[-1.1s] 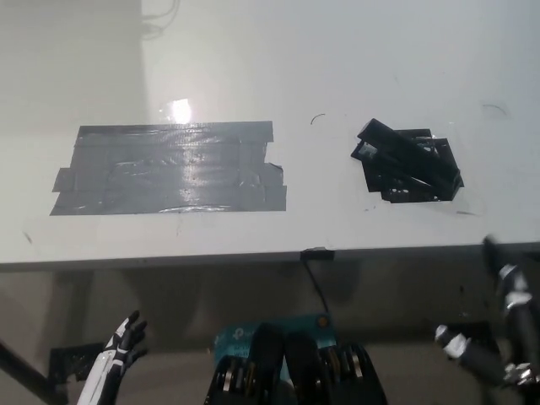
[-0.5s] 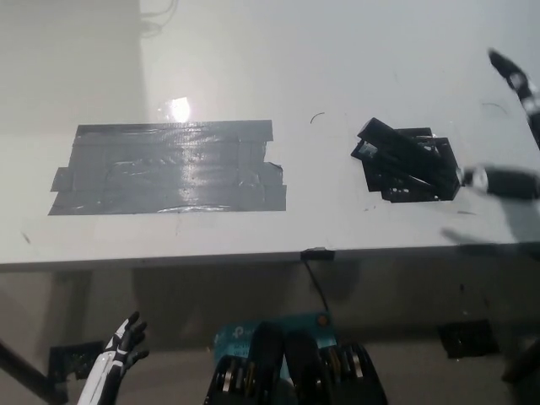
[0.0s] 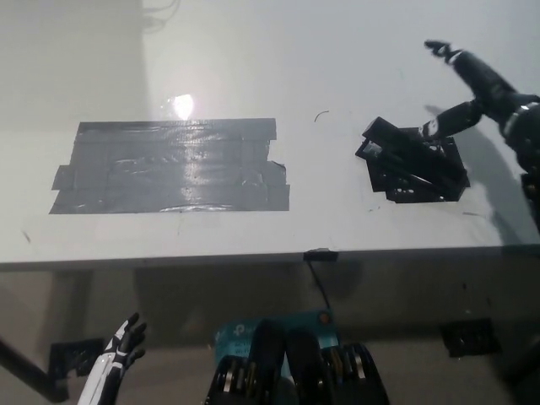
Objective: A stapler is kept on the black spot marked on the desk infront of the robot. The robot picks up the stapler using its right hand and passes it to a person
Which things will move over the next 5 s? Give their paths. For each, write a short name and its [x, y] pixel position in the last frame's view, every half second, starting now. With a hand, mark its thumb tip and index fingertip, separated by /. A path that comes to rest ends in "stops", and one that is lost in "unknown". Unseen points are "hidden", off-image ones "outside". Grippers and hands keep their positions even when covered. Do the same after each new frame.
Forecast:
black stapler: [408, 157] [408, 157] [408, 157] [408, 155] [410, 149] [413, 139] [435, 128] [438, 127] [410, 77] [333, 22] [268, 62]
left robot hand: [144, 352]/[138, 314] [148, 353]/[138, 313] [145, 348]/[139, 310] [149, 343]/[141, 305] [150, 340]/[142, 302] [149, 338]/[143, 300] [154, 341]/[144, 300] [153, 342]/[144, 302] [153, 342]/[144, 303] [155, 343]/[147, 302] [158, 342]/[149, 301]
right robot hand: [420, 133]/[425, 43] [402, 159]/[410, 87] [398, 162]/[402, 94] [398, 172]/[407, 111] [397, 164]/[413, 109] [400, 153]/[421, 105] [425, 131]/[465, 98] [442, 111]/[456, 103] [413, 58]/[428, 52] [346, 13]/[361, 8] [267, 52]/[282, 15]
human hand: outside outside outside outside outside outside outside [301, 2]/[289, 15] [344, 56]/[327, 81] [363, 69]/[338, 116] [327, 63]/[322, 111]

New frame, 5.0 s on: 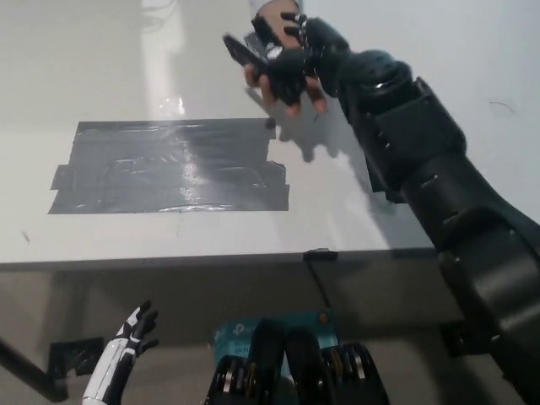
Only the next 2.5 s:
black stapler: [268, 62] [272, 17] hidden hidden hidden hidden
right robot hand: [267, 52]/[282, 15] [303, 82]/[312, 24] [316, 63]/[339, 0] [360, 163]/[383, 73] [402, 286]/[429, 227] [418, 350]/[429, 304]
human hand: [327, 63]/[322, 111] [322, 10]/[303, 59] outside outside outside outside

